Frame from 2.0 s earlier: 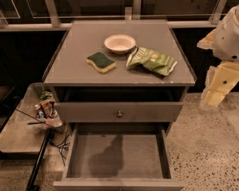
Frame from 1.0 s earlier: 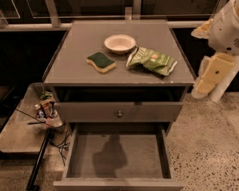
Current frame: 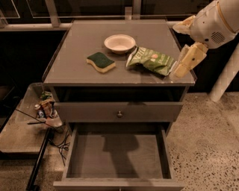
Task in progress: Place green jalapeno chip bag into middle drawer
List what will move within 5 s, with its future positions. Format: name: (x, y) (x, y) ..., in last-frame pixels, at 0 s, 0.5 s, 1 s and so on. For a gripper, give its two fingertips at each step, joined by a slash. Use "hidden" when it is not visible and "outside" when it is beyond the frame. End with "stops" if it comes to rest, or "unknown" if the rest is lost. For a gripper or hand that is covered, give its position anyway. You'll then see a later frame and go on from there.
robot gripper: (173, 28)/(172, 78) (173, 28)/(168, 79) (170, 29)/(156, 76) (164, 28)/(149, 72) (158, 32)/(144, 74) (156, 40)/(144, 78) (155, 44)/(144, 81) (152, 50)/(144, 75) (148, 56)/(144, 69) (148, 56)/(145, 66) (149, 56)/(146, 64)

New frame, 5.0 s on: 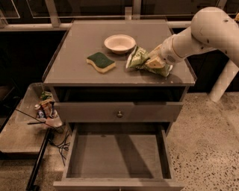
green jalapeno chip bag: (149, 62) (148, 61) (147, 60) (153, 56) (160, 67) (164, 86) (160, 112) (156, 116) (143, 126) (135, 137) (131, 145)
robot gripper: (149, 56)/(146, 64) (147, 53)/(145, 62) (148, 48)/(146, 56) (156, 43)/(153, 53) (163, 54)/(161, 64) (166, 74)/(164, 84) (163, 102)/(160, 111) (158, 105)/(156, 114) (145, 116)/(143, 124) (136, 128)/(135, 136) (133, 137)/(131, 144)

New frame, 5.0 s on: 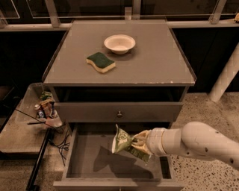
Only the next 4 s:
green jalapeno chip bag: (131, 145) (130, 148) (128, 150) (126, 152) (126, 152) (125, 148) (124, 147) (124, 149) (124, 154)
robot gripper: (133, 137)/(131, 144) (132, 141)/(131, 148) (130, 143)/(128, 149) (128, 145)/(126, 151) (128, 147)/(126, 152) (127, 143)/(126, 148) (127, 142)/(125, 147) (127, 141)/(125, 149) (129, 137)/(124, 155)

